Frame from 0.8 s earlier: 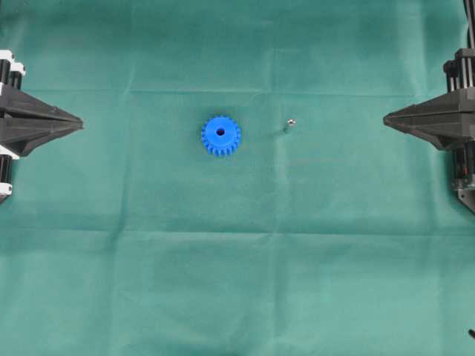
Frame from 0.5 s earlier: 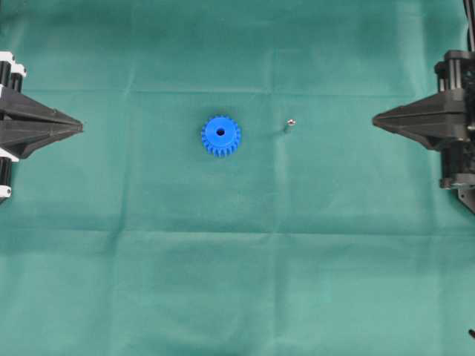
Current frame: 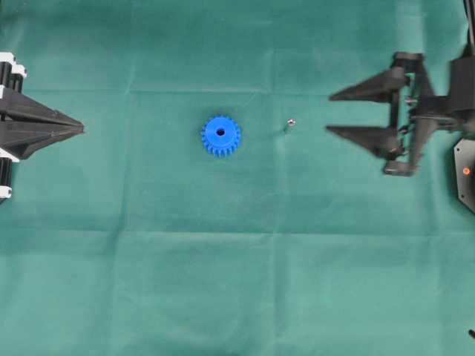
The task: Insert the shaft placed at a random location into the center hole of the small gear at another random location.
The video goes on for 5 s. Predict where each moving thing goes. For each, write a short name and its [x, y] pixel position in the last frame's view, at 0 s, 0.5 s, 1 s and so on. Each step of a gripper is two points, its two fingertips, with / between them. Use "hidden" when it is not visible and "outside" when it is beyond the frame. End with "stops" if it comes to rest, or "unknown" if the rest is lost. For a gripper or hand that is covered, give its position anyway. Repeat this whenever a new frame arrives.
small metal shaft: [289, 126] [289, 126] [289, 126] [289, 126] [288, 122] [281, 117] [248, 119] [221, 120] [216, 121] stops
robot's left gripper: [60, 112]/[59, 117] [63, 114]/[62, 119] [65, 116]/[65, 121] stops
robot's right gripper: [322, 130]/[326, 90] [286, 135]/[293, 94] [281, 136]/[289, 98] [280, 122]/[281, 116] [277, 119]/[278, 114] [278, 113]/[279, 107] [247, 116]/[248, 111] [208, 117]/[209, 111] [205, 119]/[206, 113] stops

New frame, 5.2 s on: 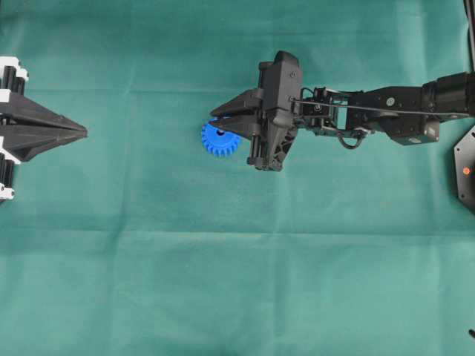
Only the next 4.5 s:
small metal shaft: [217, 122] [218, 123] [219, 128] [221, 133] stops
robot's right gripper: [207, 120]/[208, 114] [207, 120]/[208, 114] [208, 126]/[209, 121] [210, 131]/[211, 126] [210, 132]/[211, 127] [208, 150]/[213, 111] [206, 138]/[211, 101] [227, 139]/[231, 101] [256, 141]/[260, 103] unknown

